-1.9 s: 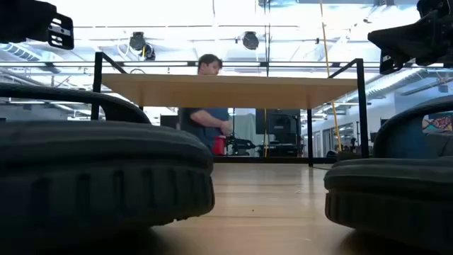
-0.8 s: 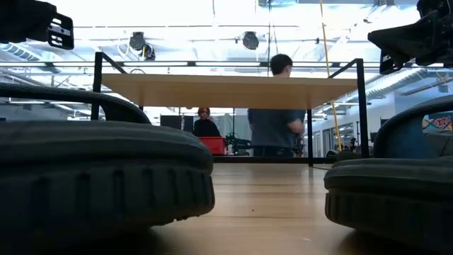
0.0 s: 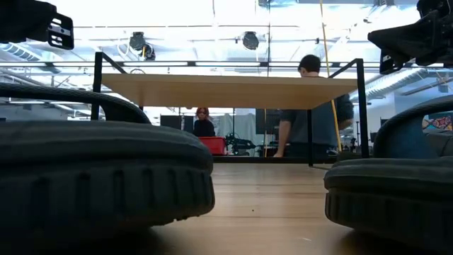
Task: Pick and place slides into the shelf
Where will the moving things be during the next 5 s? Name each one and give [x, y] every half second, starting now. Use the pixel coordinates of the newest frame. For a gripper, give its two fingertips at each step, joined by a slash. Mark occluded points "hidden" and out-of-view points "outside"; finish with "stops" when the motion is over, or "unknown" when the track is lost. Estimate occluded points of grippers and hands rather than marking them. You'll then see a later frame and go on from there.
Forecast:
robot's left gripper: [53, 10]/[49, 9] [53, 10]/[49, 9] [53, 10]/[49, 9] [53, 10]/[49, 9] [53, 10]/[49, 9] [53, 10]/[49, 9] [53, 10]/[49, 9] outside outside [88, 1]/outside [88, 1]/outside
robot's right gripper: [372, 53]/[372, 53] [372, 53]/[372, 53] [372, 53]/[372, 53] [372, 53]/[372, 53] [372, 53]/[372, 53] [372, 53]/[372, 53] [372, 51]/[372, 51] [369, 40]/[369, 40] [361, 21]/[360, 25] [382, 61]/[382, 65] [399, 101]/[391, 105]

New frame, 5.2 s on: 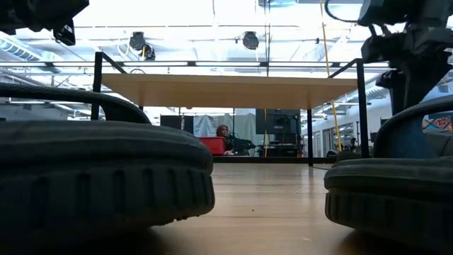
black slide sandal: [419, 150] [419, 150] [419, 150] [420, 149] [423, 145] [424, 134] [419, 95] [397, 35] [354, 16] [305, 27] [304, 50]
robot's right gripper: [408, 109]/[398, 115] [422, 111]/[411, 122] [434, 127]/[423, 136] [446, 130]/[435, 139] outside outside [437, 74]/[436, 74] [404, 0]/[404, 1] outside [303, 14]/[303, 15] [309, 45]/[309, 46]

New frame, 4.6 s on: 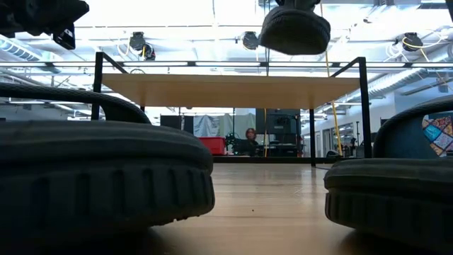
black slide sandal: [295, 29] [306, 55] [310, 60] stops
robot's left gripper: [88, 8]/[86, 7] [88, 9]/[86, 7] [88, 9]/[86, 7] [88, 9]/[86, 8] [88, 9]/[86, 8] [88, 9]/[86, 8] outside [89, 2]/[89, 1] outside [70, 10]/[70, 10] outside
robot's right gripper: [301, 18]/[301, 18] [311, 50]/[311, 50] [315, 62]/[314, 63] [312, 63]/[308, 74] [306, 42]/[300, 54] outside outside outside [384, 4]/[384, 4] [380, 9]/[380, 9] [394, 3]/[394, 3]

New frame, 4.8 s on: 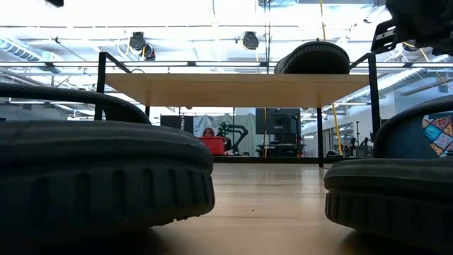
robot's left gripper: outside outside [101, 16]/[101, 16] [103, 45]/[103, 45] [72, 90]/[56, 85] [66, 97]/[38, 78] [62, 106]/[34, 86] [59, 122]/[36, 103] [52, 132]/[28, 114] [48, 138]/[23, 120] [42, 135]/[30, 127]

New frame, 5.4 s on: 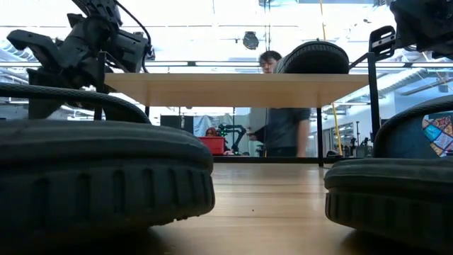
black slide sandal: [37, 140] [38, 99] [65, 48] [100, 24] [148, 21] [182, 37] [181, 53] [179, 57] [181, 58] stops
robot's left gripper: [25, 120]/[24, 119] [47, 73]/[47, 73] [82, 11]/[82, 11] outside outside [184, 14]/[184, 14] [192, 37]/[192, 37] [194, 43]/[194, 43] [203, 49]/[198, 39] outside outside

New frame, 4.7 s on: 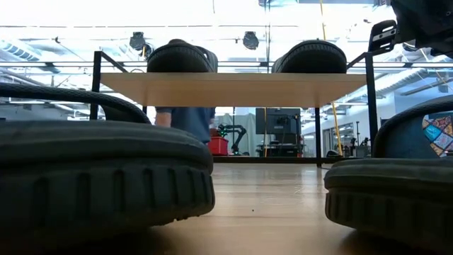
robot's left gripper: outside outside outside [76, 29]/[76, 29] [50, 22]/[50, 22] [51, 19]/[51, 19] [70, 26]/[67, 25] [69, 28]/[69, 27] [70, 27]/[68, 26] [67, 24]/[63, 23] [70, 16]/[65, 14]
robot's right gripper: [394, 4]/[394, 4] [394, 3]/[394, 3] [394, 9]/[394, 9] [398, 7]/[398, 7] [402, 5]/[402, 5] [402, 5]/[402, 5] outside outside outside outside outside

